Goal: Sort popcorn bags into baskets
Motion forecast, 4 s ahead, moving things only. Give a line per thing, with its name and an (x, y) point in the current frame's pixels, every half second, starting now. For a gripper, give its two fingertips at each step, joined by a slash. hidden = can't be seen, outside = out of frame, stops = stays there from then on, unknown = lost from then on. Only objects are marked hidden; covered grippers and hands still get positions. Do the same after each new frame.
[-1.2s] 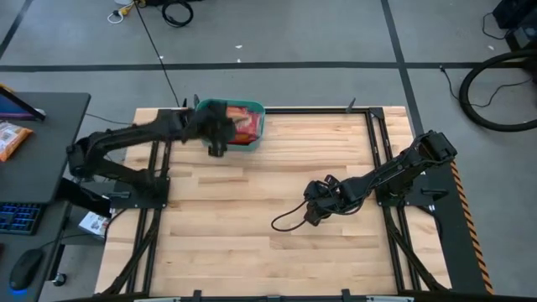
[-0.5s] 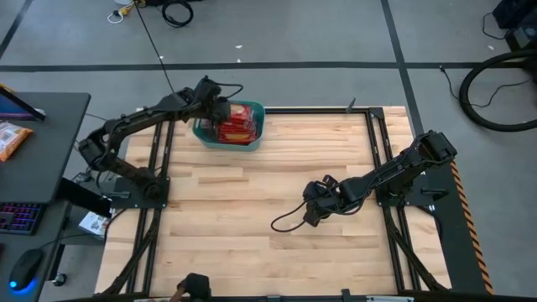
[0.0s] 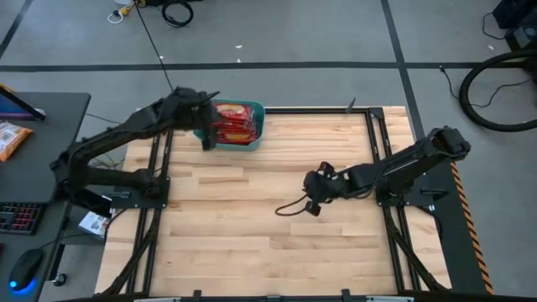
robot's left gripper: (227, 117)/(228, 125) (221, 139)/(222, 146) (213, 145)/(214, 151) (207, 149)/(209, 155) (200, 157)/(200, 159) (204, 163)/(204, 164) stops
robot's right gripper: (303, 190)/(304, 186) (307, 178)/(308, 175) (317, 173)/(317, 170) (323, 168)/(323, 166) (329, 155)/(330, 153) (326, 162)/(327, 160) stops

